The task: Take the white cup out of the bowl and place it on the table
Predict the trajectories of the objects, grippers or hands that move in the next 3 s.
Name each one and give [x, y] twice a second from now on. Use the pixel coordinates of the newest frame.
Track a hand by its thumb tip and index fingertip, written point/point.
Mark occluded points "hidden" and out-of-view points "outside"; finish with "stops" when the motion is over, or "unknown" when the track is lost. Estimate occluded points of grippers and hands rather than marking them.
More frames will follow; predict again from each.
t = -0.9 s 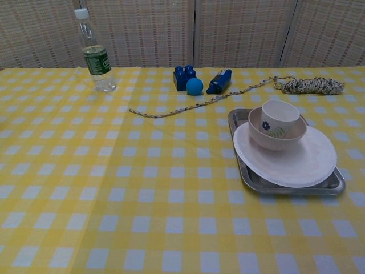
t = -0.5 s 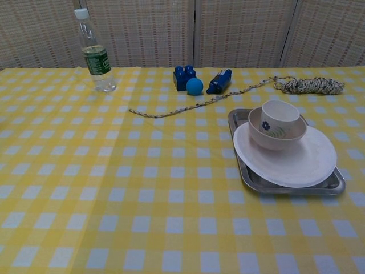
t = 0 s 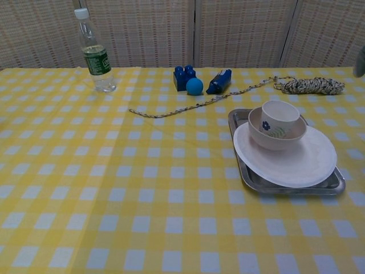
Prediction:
white floral paper cup: [278, 122] [278, 122] [273, 111] [241, 111] [209, 147] [198, 161] [198, 161]
robot hand: [364, 117]/[357, 75] [300, 130]/[290, 110] [282, 123]/[281, 114] [255, 127]/[256, 119] [225, 164]/[214, 146] [252, 169]/[201, 111] [352, 118]/[325, 81]

